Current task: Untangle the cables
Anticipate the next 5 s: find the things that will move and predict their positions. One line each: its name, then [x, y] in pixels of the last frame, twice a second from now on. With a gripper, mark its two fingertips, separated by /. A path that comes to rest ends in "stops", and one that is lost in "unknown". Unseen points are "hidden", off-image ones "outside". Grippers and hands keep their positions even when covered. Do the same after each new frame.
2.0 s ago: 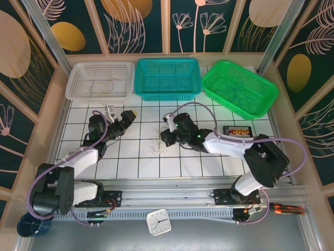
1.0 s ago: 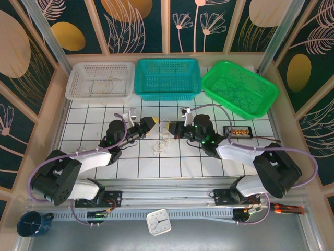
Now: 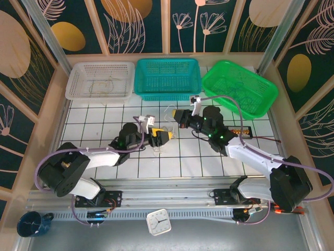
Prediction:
white cable: [169, 119] [168, 112] [172, 93] [176, 82] [177, 81] [177, 84] [177, 88] stops
robot's left gripper: [164, 131]/[171, 133] [171, 132]/[176, 134] [168, 138]/[173, 139] [166, 140]/[172, 141] [165, 131]/[173, 133] [156, 125]/[166, 126] [153, 123]/[165, 122] [148, 118]/[160, 116] [141, 120]/[155, 115] [137, 124]/[151, 117] [140, 124]/[153, 117]
robot's right gripper: [173, 111]/[173, 111] [170, 108]/[170, 108] [175, 80]/[175, 80] [182, 66]/[182, 66] [190, 56]/[190, 56] [187, 49]/[187, 49] [177, 61]/[184, 65] [181, 81]/[187, 83] [171, 119]/[178, 118] [164, 125]/[171, 122] [164, 128]/[171, 125]

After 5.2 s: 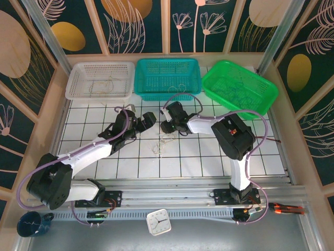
yellow cable: [168, 136] [168, 134] [167, 131] [166, 129] [166, 130] [166, 131] [166, 131] [167, 128] [166, 120] [162, 103] [129, 83]
robot's left gripper: [140, 124]/[153, 117] [140, 124]/[153, 117] [145, 124]/[158, 120] [155, 122]/[163, 120] [158, 121]/[163, 120] [160, 121]/[163, 120] [162, 120]/[162, 120] [164, 114]/[164, 114] [163, 106]/[163, 106] [161, 94]/[161, 94] [121, 65]/[121, 65]
robot's right gripper: [164, 127]/[169, 124] [169, 124]/[169, 124] [175, 117]/[175, 117] [169, 116]/[169, 116] [166, 118]/[166, 118] [165, 119]/[165, 119] [166, 119]/[166, 119] [164, 120]/[166, 119] [165, 123]/[167, 123] [166, 128]/[169, 129] [166, 123]/[170, 123]

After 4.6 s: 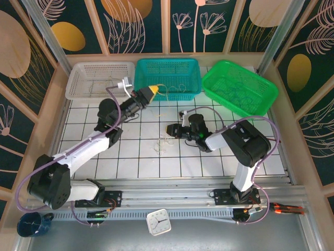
yellow cable: [161, 99] [122, 78] [110, 79] [109, 83] stops
white cable: [167, 139] [167, 138] [168, 138] [168, 138] [168, 138] [168, 138] [168, 138] [166, 133] [166, 121] [164, 122] [163, 122]
robot's left gripper: [157, 87]/[157, 87] [115, 63]/[115, 63] [99, 60]/[99, 60] [96, 68]/[104, 60] [110, 87]/[121, 78] [128, 109]/[138, 102] [129, 109]/[139, 102] [131, 110]/[141, 103] [142, 114]/[149, 108] [152, 118]/[156, 114] [155, 119]/[157, 117]
robot's right gripper: [166, 128]/[169, 129] [166, 122]/[171, 122] [173, 118]/[179, 117] [181, 120]/[189, 120] [175, 130]/[183, 130] [167, 139]/[176, 139] [165, 134]/[172, 135] [172, 128]/[173, 128] [174, 119]/[174, 119] [171, 120]/[171, 120] [169, 119]/[170, 119]

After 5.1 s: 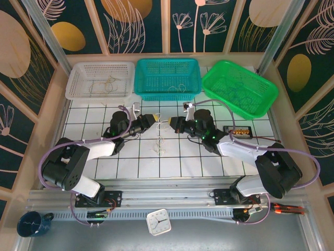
white cable: [163, 122] [164, 119] [164, 117] [164, 113] [161, 112] [160, 112] [166, 119] [173, 129] [172, 117] [167, 112] [164, 112]
robot's left gripper: [156, 118]/[157, 117] [159, 113]/[159, 113] [159, 111]/[159, 111] [156, 108]/[156, 108] [154, 106]/[154, 106] [154, 106]/[154, 106] [153, 106]/[153, 106] [151, 105]/[151, 105] [146, 114]/[152, 109] [146, 112]/[155, 112] [148, 114]/[157, 117]
robot's right gripper: [170, 120]/[170, 120] [170, 122]/[171, 122] [170, 122]/[174, 122] [170, 121]/[175, 121] [160, 121]/[167, 121] [157, 118]/[163, 118] [169, 125]/[169, 126] [181, 129]/[182, 129] [179, 109]/[179, 109] [173, 103]/[173, 103] [169, 104]/[169, 104]

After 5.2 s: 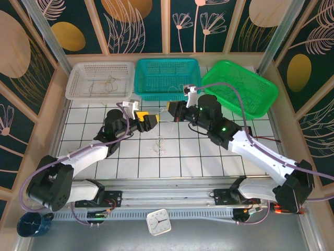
white cable: [165, 115] [160, 109] [159, 104] [162, 95] [168, 74] [168, 71] [163, 82] stops
white cable: [160, 147] [160, 147] [160, 147] [160, 147] [160, 147] [160, 147] [160, 147] [160, 147] [159, 147] [161, 145] [168, 130]
robot's left gripper: [148, 113]/[158, 116] [150, 113]/[159, 114] [154, 112]/[161, 112] [158, 111]/[159, 111] [149, 113]/[158, 113] [140, 113]/[149, 111] [139, 115]/[149, 112] [138, 115]/[148, 112] [137, 122]/[147, 117] [137, 123]/[147, 118] [141, 123]/[150, 119]
robot's right gripper: [168, 104]/[168, 104] [166, 101]/[166, 101] [163, 94]/[163, 94] [169, 76]/[169, 76] [173, 57]/[173, 57] [175, 39]/[175, 39] [167, 61]/[174, 65] [173, 84]/[180, 85] [162, 144]/[170, 142] [162, 143]/[162, 143] [172, 127]/[172, 127]

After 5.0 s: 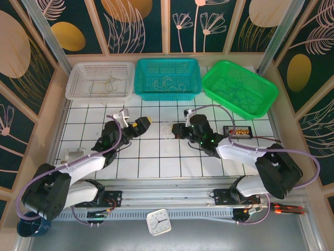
white cable: [168, 130] [166, 127] [166, 127] [167, 127] [166, 127] [164, 126] [164, 125] [165, 121] [168, 97] stops
robot's left gripper: [141, 123]/[150, 119] [154, 126]/[159, 123] [159, 127]/[162, 125] [161, 126]/[161, 126] [160, 119]/[160, 119] [159, 118]/[159, 118] [159, 117]/[159, 117] [159, 116]/[159, 116] [155, 120]/[162, 119] [156, 117]/[166, 120] [161, 118]/[170, 122]
robot's right gripper: [172, 127]/[172, 127] [172, 124]/[172, 124] [171, 124]/[171, 124] [173, 125]/[173, 125] [174, 132]/[179, 133] [177, 123]/[183, 124] [170, 118]/[177, 119] [167, 115]/[167, 115] [172, 88]/[172, 88] [171, 83]/[172, 83] [169, 85]/[170, 85]

